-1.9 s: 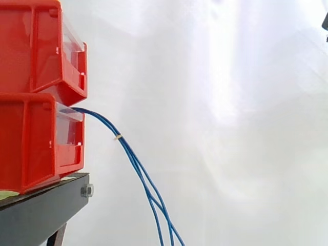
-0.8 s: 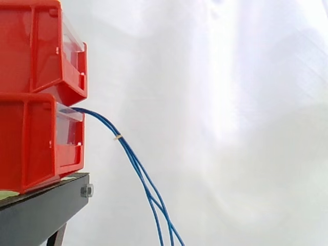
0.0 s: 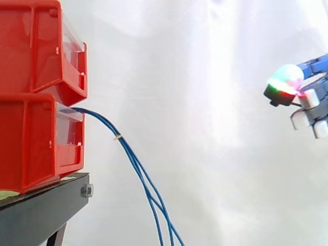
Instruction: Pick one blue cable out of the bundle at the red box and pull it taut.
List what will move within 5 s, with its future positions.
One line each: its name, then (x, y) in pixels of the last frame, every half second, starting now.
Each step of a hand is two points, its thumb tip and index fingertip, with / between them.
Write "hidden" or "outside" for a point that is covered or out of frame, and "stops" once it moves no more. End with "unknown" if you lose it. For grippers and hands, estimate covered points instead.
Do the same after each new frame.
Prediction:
five-fingered robot hand: (327, 57)/(281, 82) (290, 63)/(252, 86) (245, 95)/(212, 115) (227, 110)/(197, 129) (185, 141)/(155, 161) (141, 161)/(111, 184) (137, 150)/(109, 174) (133, 138)/(106, 163) (132, 134)/(102, 161) (134, 137)/(108, 158) (133, 134)/(113, 153)

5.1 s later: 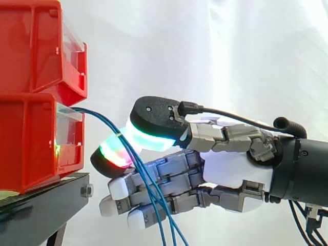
blue cable bundle: (137, 159) (135, 160) (134, 161) (134, 160) (134, 160) (134, 160) (131, 161) (130, 162) (138, 159) (157, 151) (172, 144)
five-fingered robot hand: (133, 133)/(114, 152) (130, 133)/(111, 156) (125, 145)/(107, 167) (121, 127)/(104, 154) (120, 134)/(104, 154) (120, 134)/(104, 155) (119, 138)/(104, 156) (120, 141)/(105, 160) (126, 138)/(112, 157) (146, 132)/(132, 153) (162, 127)/(148, 149)

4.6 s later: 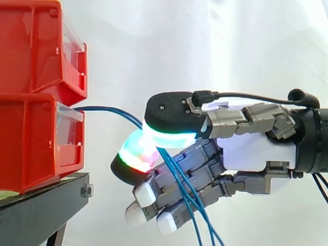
blue cable bundle: (161, 149) (175, 143) (186, 138) (190, 136) (191, 133) (195, 129) (206, 132) (205, 131) (204, 131) (202, 129) (200, 127)
five-fingered robot hand: (150, 131)/(136, 153) (165, 126)/(151, 148) (175, 120)/(161, 142) (177, 114)/(163, 138) (176, 109)/(162, 132) (173, 99)/(159, 124) (173, 99)/(160, 123) (174, 98)/(162, 122) (173, 98)/(162, 122) (172, 96)/(161, 121) (171, 94)/(160, 118)

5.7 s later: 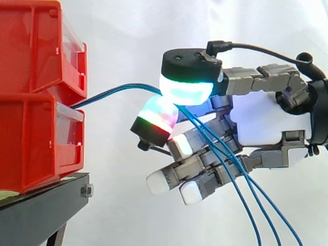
blue cable bundle: (197, 124) (196, 120) (195, 118) (196, 115) (203, 115) (209, 115) (206, 115) (201, 113) (209, 114) (202, 113) (207, 114)
five-fingered robot hand: (169, 90)/(158, 114) (168, 86)/(156, 110) (169, 84)/(155, 107) (169, 81)/(153, 103) (172, 79)/(153, 103) (173, 76)/(154, 103) (169, 74)/(155, 104) (169, 76)/(157, 103) (171, 62)/(158, 103) (167, 77)/(158, 104) (169, 68)/(158, 103)

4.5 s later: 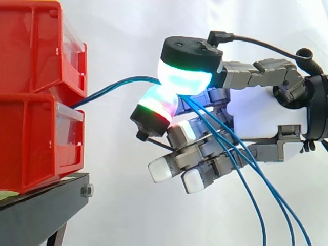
blue cable bundle: (202, 113) (207, 114) (209, 114) (204, 112) (204, 110) (210, 108) (204, 109) (203, 110) (206, 110) (211, 111) (215, 111)
five-fingered robot hand: (167, 77)/(158, 104) (169, 68)/(158, 103) (169, 66)/(158, 103) (168, 73)/(158, 102) (172, 78)/(158, 98) (175, 70)/(159, 96) (171, 72)/(161, 100) (173, 78)/(162, 101) (173, 75)/(163, 101) (172, 70)/(165, 100) (172, 66)/(167, 99)

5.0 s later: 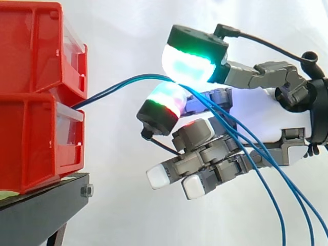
blue cable bundle: (215, 111) (209, 111) (208, 113) (211, 114) (207, 113) (204, 113) (207, 113) (204, 113) (202, 113) stops
five-fingered robot hand: (172, 66)/(167, 99) (173, 74)/(167, 102) (177, 78)/(166, 104) (177, 72)/(164, 105) (170, 72)/(163, 105) (177, 87)/(163, 106) (178, 71)/(163, 106) (175, 74)/(163, 106) (172, 76)/(163, 106) (171, 79)/(163, 106) (173, 75)/(162, 106)

